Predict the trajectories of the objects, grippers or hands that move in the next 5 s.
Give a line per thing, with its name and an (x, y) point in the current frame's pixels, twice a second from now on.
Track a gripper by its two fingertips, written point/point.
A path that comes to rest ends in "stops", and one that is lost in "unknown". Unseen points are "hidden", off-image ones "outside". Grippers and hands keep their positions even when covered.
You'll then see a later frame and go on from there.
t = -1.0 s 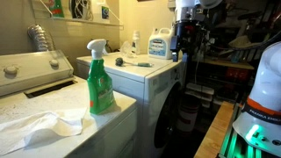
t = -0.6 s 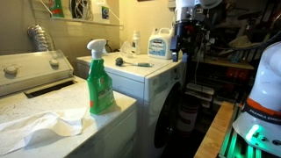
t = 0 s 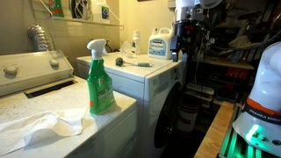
gripper: (184, 63)/(176, 63) (184, 63)/(176, 63) (184, 63)/(176, 63) (189, 67)/(182, 68) (189, 73)/(183, 74) (188, 73)/(182, 74) (181, 82)/(176, 83) (173, 86)/(171, 86) (173, 86)/(173, 86) (173, 86)/(173, 86) (174, 83)/(173, 83)

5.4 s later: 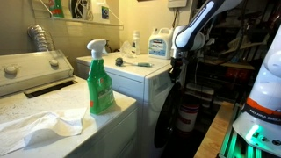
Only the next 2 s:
gripper: (173, 83)/(173, 83) (173, 84)/(173, 84) (175, 86)/(175, 86) (186, 78)/(186, 78) (190, 59)/(189, 59)

